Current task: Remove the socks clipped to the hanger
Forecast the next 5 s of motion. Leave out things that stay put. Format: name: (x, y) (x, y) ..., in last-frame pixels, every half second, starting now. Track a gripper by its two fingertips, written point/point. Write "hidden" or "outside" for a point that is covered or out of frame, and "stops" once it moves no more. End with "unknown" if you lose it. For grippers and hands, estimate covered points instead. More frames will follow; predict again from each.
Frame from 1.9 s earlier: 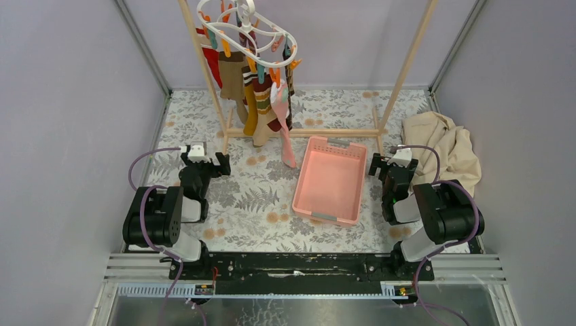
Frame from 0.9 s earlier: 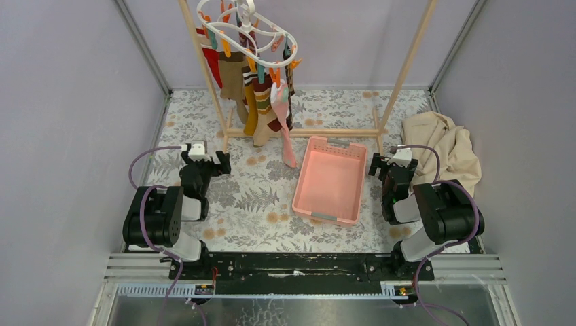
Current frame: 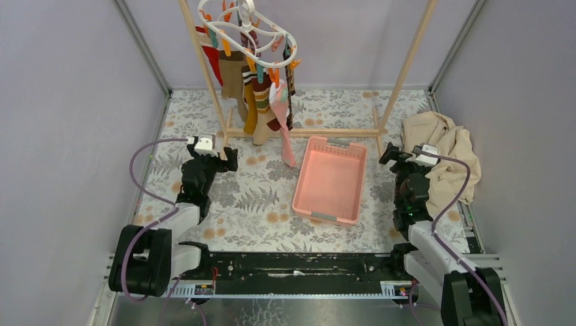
pink plastic basket: (330, 180) (330, 180) (330, 180) (330, 180) (330, 180) (322, 184) (317, 189) (317, 196) stops
pink sock with green patches: (282, 120) (282, 120) (281, 120) (281, 120) (280, 120) (279, 121) (271, 122) (264, 122) (252, 120) (243, 118) (238, 117)
beige striped sock with maroon heel: (263, 110) (263, 111) (262, 110) (262, 110) (262, 110) (261, 110) (255, 109) (251, 106) (244, 104) (240, 102) (240, 99)
robot's left gripper: (214, 145)/(236, 148) (221, 124)/(241, 121) (223, 129)/(239, 122) (232, 162)/(247, 152) (236, 167)/(251, 158) (237, 169)/(252, 160) (239, 171)/(254, 162) (242, 164)/(258, 156) (242, 166)/(259, 158) stops
robot's right gripper: (391, 143)/(418, 150) (392, 122)/(418, 131) (372, 135)/(394, 143) (356, 154)/(374, 160) (354, 168)/(371, 173) (349, 172)/(350, 172) (341, 174)/(341, 174) (339, 179)/(355, 180) (326, 150)/(342, 143) (317, 153)/(330, 141) (315, 150)/(328, 138)

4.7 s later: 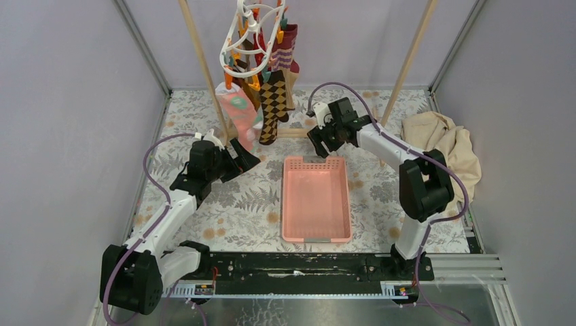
pink plastic basket: (316, 199) (316, 199) (316, 199) (294, 190) (297, 188) stops
robot's left gripper: (243, 169)/(260, 160) (244, 169)/(260, 160) (243, 168)/(260, 159) (243, 168)/(260, 159) (243, 167)/(260, 159) (239, 159)/(256, 150) (227, 152)/(245, 141) (242, 143)/(248, 141) (248, 132)/(248, 132) (250, 127)/(250, 127) (245, 140)/(245, 140)
robot's right gripper: (318, 154)/(330, 142) (312, 156)/(323, 145) (312, 164)/(321, 154) (322, 163)/(324, 161) (337, 180)/(341, 179) (329, 166)/(346, 164) (322, 167)/(335, 165) (319, 169)/(332, 167) (315, 171)/(325, 169) (298, 167)/(308, 162) (275, 173)/(283, 166)

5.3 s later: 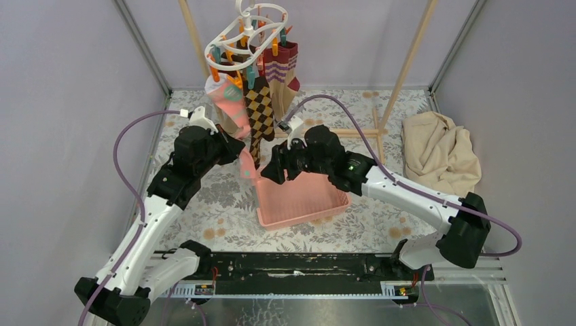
pink sock with green patches: (234, 120) (233, 123) (236, 124) (255, 129) (265, 131) (270, 132) (274, 133) (273, 138) (274, 138) stops
beige striped sock with maroon heel: (231, 99) (231, 99) (232, 99) (238, 100) (246, 107) (254, 109) (261, 109) (254, 110) (251, 109) (255, 110) (258, 109)
robot's left gripper: (245, 144)/(245, 144) (245, 149)/(245, 149) (239, 149)/(246, 147) (215, 120)/(241, 112) (216, 107)/(241, 99) (229, 84)/(252, 81) (242, 81)/(262, 82) (248, 75)/(268, 78) (247, 78)/(267, 83) (247, 80)/(266, 85) (258, 78)/(271, 82)
robot's right gripper: (262, 173)/(271, 164) (244, 171)/(255, 162) (249, 168)/(249, 168) (261, 167)/(261, 167) (274, 169)/(274, 169) (277, 171)/(277, 171) (280, 179)/(280, 179) (285, 184)/(285, 184) (288, 184)/(288, 184) stops

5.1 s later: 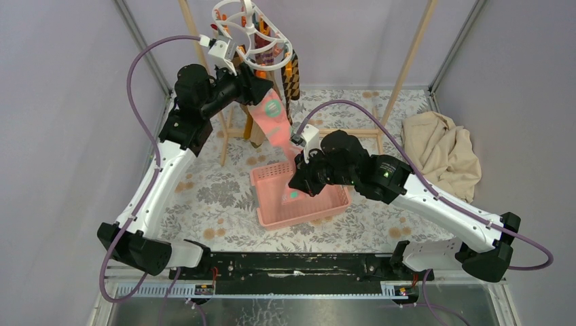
pink sock with green patches: (278, 138) (278, 138) (278, 138) (278, 139) (276, 142) (282, 177) (289, 170) (289, 174) (291, 181) (295, 188) (299, 187)
beige striped sock with maroon heel: (258, 109) (260, 112) (258, 111) (258, 111) (257, 108) (262, 111) (261, 110) (253, 108) (244, 104) (236, 99) (233, 96)
robot's left gripper: (259, 77)/(271, 80) (261, 75)/(266, 76) (260, 72)/(265, 73) (257, 70)/(267, 72) (260, 70)/(265, 71) (259, 69)/(262, 70) (251, 75)/(267, 79) (245, 82)/(266, 87) (241, 101)/(261, 105) (246, 130)/(266, 130) (242, 149)/(263, 146)
robot's right gripper: (290, 183)/(290, 183) (290, 184)/(290, 184) (291, 187)/(291, 187) (291, 188)/(291, 188) (291, 189)/(291, 189) (292, 187)/(292, 187) (298, 173)/(298, 173) (300, 170)/(300, 170) (298, 185)/(298, 185) (295, 193)/(312, 182) (316, 172)/(336, 166)

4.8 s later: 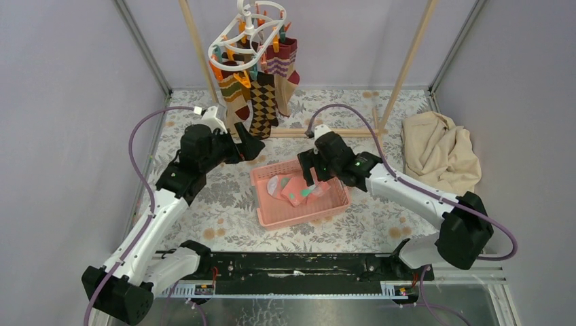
pink plastic basket: (300, 191) (307, 188) (315, 186) stops
pink sock with green patches: (297, 188) (303, 185) (312, 183) stops
beige striped sock with maroon heel: (234, 96) (231, 94) (230, 94) (231, 95) (233, 96) (235, 98) (239, 99) (243, 101) (249, 106) (254, 111) (263, 113)
robot's left gripper: (244, 146)/(264, 144) (239, 151)/(261, 147) (241, 154)/(263, 150) (234, 152)/(256, 146) (220, 130)/(242, 121) (220, 107)/(243, 100) (229, 107)/(243, 104) (237, 107)/(247, 105) (240, 112)/(252, 109) (246, 113)/(257, 110) (253, 113)/(263, 110)
robot's right gripper: (305, 176)/(327, 166) (317, 171)/(335, 167) (333, 172)/(352, 170) (324, 165)/(342, 161) (319, 168)/(335, 164) (318, 168)/(333, 165) (319, 168)/(334, 164) (317, 170)/(332, 167) (316, 173)/(331, 169) (316, 174)/(331, 170) (308, 171)/(322, 168)

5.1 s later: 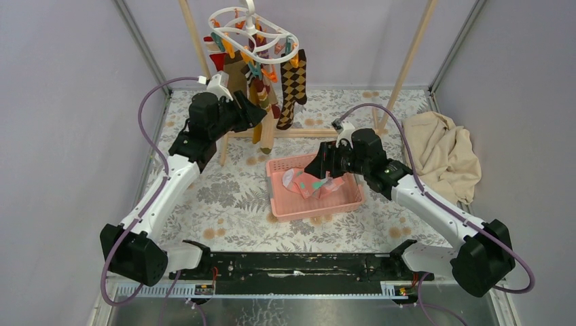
beige striped sock with maroon heel: (265, 113) (268, 112) (267, 112) (265, 113) (267, 109) (273, 104) (285, 108) (286, 106) (288, 104) (287, 110) (286, 115)
robot's left gripper: (255, 113)/(265, 111) (255, 114)/(269, 110) (264, 117)/(284, 114) (254, 108)/(276, 105) (265, 105)/(265, 105) (275, 93)/(275, 93) (291, 99)/(291, 99) (292, 97)/(292, 97) (293, 97)/(293, 97) (291, 100)/(292, 99) (281, 107)/(290, 99)
robot's right gripper: (305, 169)/(318, 166) (301, 165)/(313, 162) (302, 170)/(314, 168) (303, 172)/(315, 170) (303, 173)/(315, 171) (298, 167)/(309, 165) (292, 151)/(302, 146) (286, 141)/(298, 135) (285, 135)/(296, 129) (290, 131)/(290, 131) (294, 142)/(294, 142)

